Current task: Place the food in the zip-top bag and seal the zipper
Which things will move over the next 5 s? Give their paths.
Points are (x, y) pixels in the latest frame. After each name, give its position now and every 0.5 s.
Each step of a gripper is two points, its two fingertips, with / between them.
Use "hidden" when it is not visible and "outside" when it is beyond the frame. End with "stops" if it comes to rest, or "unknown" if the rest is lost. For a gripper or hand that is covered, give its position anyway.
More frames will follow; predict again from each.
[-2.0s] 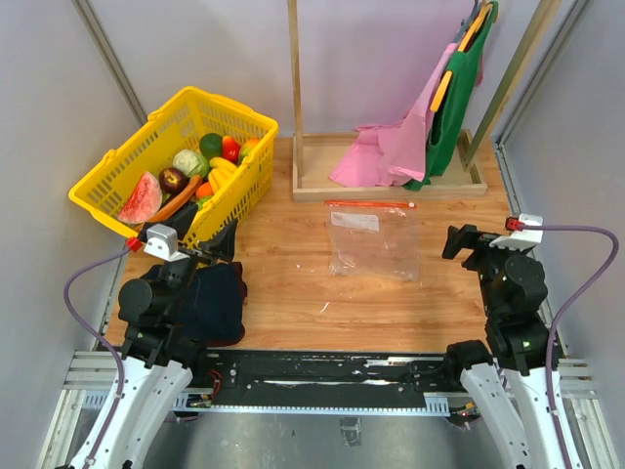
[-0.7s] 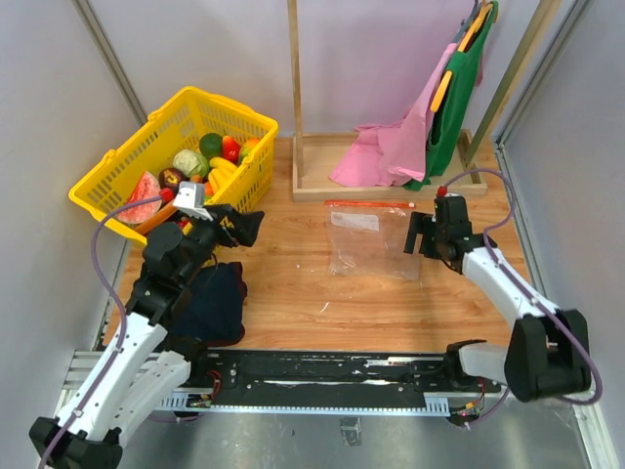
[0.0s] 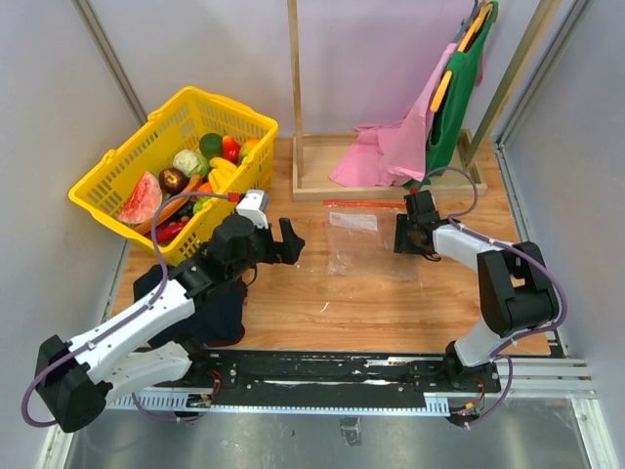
clear zip-top bag with orange zipper: (373, 240) (349, 247) (340, 250) (341, 245) (345, 248) (348, 253) (348, 251) (339, 220) (319, 233) (317, 241) (317, 243)
robot's left gripper: (271, 235)/(303, 239) (282, 243)/(313, 244) (287, 246)/(316, 240) (282, 230)/(308, 225) (295, 192)/(318, 217) (312, 210)/(321, 236) (317, 230)/(317, 230) (309, 213)/(309, 213) (310, 208)/(310, 208) (313, 215)/(313, 215) (311, 213)/(311, 213)
robot's right gripper: (397, 250)/(412, 251) (387, 256)/(387, 256) (372, 249)/(372, 249) (363, 238)/(363, 238) (363, 232)/(363, 232) (361, 239)/(361, 239) (363, 234)/(364, 232) (364, 225)/(380, 205) (333, 248)/(349, 224) (320, 250)/(334, 231) (335, 240)/(345, 230)

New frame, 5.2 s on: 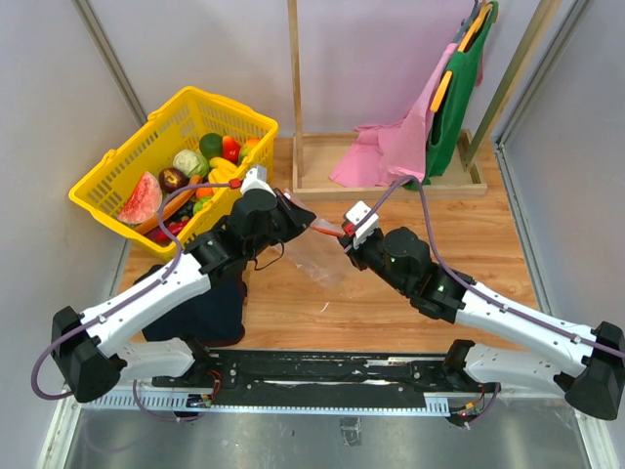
clear zip-top bag with orange zipper: (316, 243) (324, 238) (330, 228) (330, 230) (331, 230) (331, 232) (331, 234) (337, 224) (346, 209) (340, 220) (336, 226)
robot's left gripper: (313, 214)/(313, 214) (301, 221)/(317, 212) (313, 221)/(323, 214) (326, 222)/(332, 218) (334, 221)/(334, 221) (331, 221)/(331, 221) (329, 221)/(329, 221) (325, 222)/(325, 222) (317, 238)/(317, 238) (315, 242)/(335, 234) (326, 243)/(328, 242)
robot's right gripper: (337, 237)/(344, 231) (342, 233)/(342, 233) (340, 232)/(340, 232) (338, 234)/(338, 234) (335, 235)/(336, 235) (340, 234)/(349, 230) (343, 229)/(355, 224) (365, 219)/(365, 219) (387, 213)/(387, 213) (364, 232)/(364, 232) (353, 236)/(353, 236)

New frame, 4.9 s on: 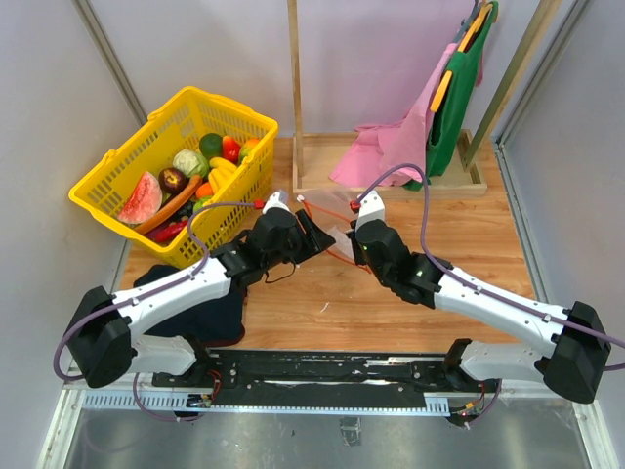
clear zip-top bag with orange zipper: (337, 226) (336, 226) (346, 224) (352, 219) (354, 224) (356, 227) (356, 227) (355, 230) stops
yellow bell pepper: (221, 180) (221, 180) (221, 180) (221, 180) (221, 180) hidden (221, 180) (221, 182) (220, 183) (218, 175) (214, 155)
robot's left gripper: (320, 246)/(334, 238) (327, 243)/(327, 243) (320, 248)/(320, 247) (320, 242)/(320, 242) (316, 244)/(332, 241) (250, 193)/(281, 180) (194, 184)/(223, 164) (204, 192)/(228, 172) (217, 194)/(235, 177) (210, 177)/(228, 161) (199, 160)/(218, 143)
robot's right gripper: (354, 236)/(354, 236) (354, 226)/(359, 224) (383, 211)/(383, 211) (388, 209)/(388, 209) (373, 221)/(373, 221) (375, 223)/(375, 223) (375, 223)/(375, 223) (371, 226)/(371, 226) (368, 228)/(368, 228) stops

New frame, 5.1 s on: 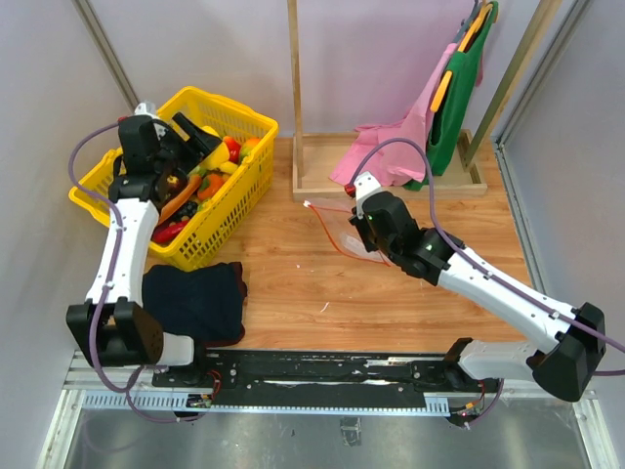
clear zip-top bag with orange zipper: (352, 229) (349, 227) (347, 227) (345, 228) (343, 230) (343, 234) (344, 239) (344, 240) (338, 236) (338, 229) (357, 228)
yellow bell pepper: (213, 149) (259, 171) (286, 192) (310, 212) (324, 228) (333, 236) (348, 244) (354, 247) (334, 243) (323, 237) (359, 239)
robot's left gripper: (200, 157)/(219, 139) (250, 175)/(269, 162) (294, 211)/(312, 201) (320, 227)/(338, 215) (313, 234)/(333, 223) (312, 235)/(337, 221) (298, 232)/(325, 220) (291, 241)/(313, 233) (309, 208)/(309, 208) (318, 213)/(318, 213) (324, 224)/(325, 224)
robot's right gripper: (363, 226)/(363, 226) (359, 224)/(359, 224) (352, 222)/(352, 222) (346, 224)/(346, 224) (343, 223)/(343, 223) (340, 226)/(340, 226) (341, 226)/(341, 226) (343, 228)/(343, 228) (363, 218)/(363, 218) (374, 217)/(374, 217) (388, 213)/(388, 213)

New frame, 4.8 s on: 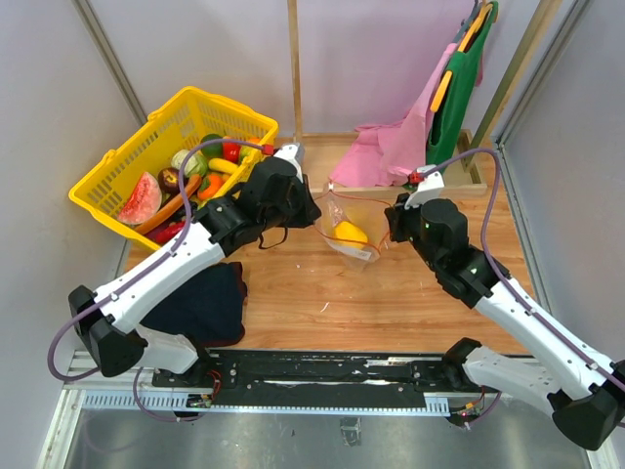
clear zip-top bag with orange zipper: (351, 228) (369, 229) stops
yellow bell pepper: (350, 235) (378, 245) (380, 244) (380, 244) stops
green and orange mango: (249, 151) (249, 151) (249, 151) (249, 151) (249, 151) (249, 151) (247, 151) (241, 150) (245, 161) (250, 172) (317, 210)
robot's left gripper: (319, 211)/(319, 211) (322, 226)/(336, 225) (274, 186)/(306, 180) (217, 155)/(248, 143) (223, 156)/(246, 142) (237, 160)/(255, 147) (244, 161)/(256, 153) (224, 146)/(239, 137) (205, 146)/(222, 136) (237, 172)/(253, 164) (310, 211)/(324, 206)
robot's right gripper: (387, 209)/(387, 209) (387, 214)/(387, 214) (386, 215)/(386, 215) (386, 215)/(386, 215) (382, 217)/(382, 217) (379, 220)/(379, 220) (377, 221)/(377, 221) (377, 221)/(377, 221) (373, 221)/(373, 221) stops

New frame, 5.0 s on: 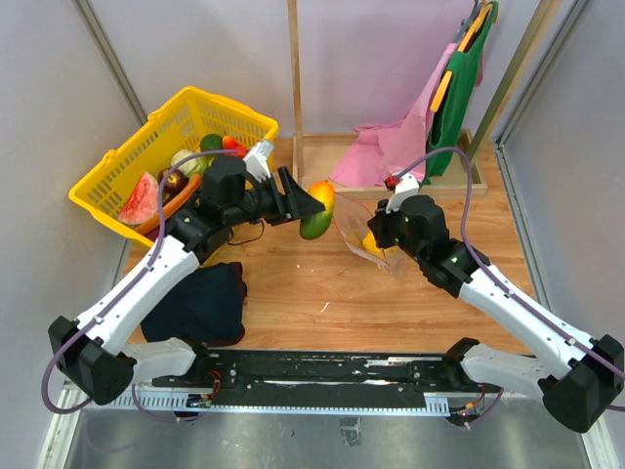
clear zip-top bag with orange zipper: (368, 229) (366, 230) (358, 237) (357, 243) (357, 249) (357, 248) (356, 245) (348, 248) (339, 251) (338, 251) (353, 244)
yellow bell pepper: (375, 243) (375, 243) (363, 251) (368, 256) (374, 261) (378, 262) (380, 262) (358, 268) (333, 276) (330, 279) (363, 273)
green and orange mango: (317, 210) (342, 228) (344, 237) (344, 242) (344, 247) (354, 249) (358, 247) (341, 250) (321, 253) (317, 253) (342, 246)
robot's left gripper: (309, 210)/(323, 206) (334, 230)/(349, 223) (336, 240)/(351, 229) (324, 240)/(339, 227) (317, 241)/(336, 220) (310, 240)/(332, 220) (293, 251)/(316, 236) (322, 244)/(322, 244) (338, 223)/(339, 223) (329, 240)/(329, 240) (332, 235)/(332, 235)
robot's right gripper: (369, 222)/(369, 222) (369, 221)/(369, 221) (363, 222)/(363, 222) (355, 228)/(355, 228) (349, 231)/(349, 231) (353, 229)/(353, 229) (356, 229)/(356, 229) (356, 228)/(356, 228) (365, 218)/(365, 218) (356, 226)/(356, 226) (372, 214)/(372, 214)

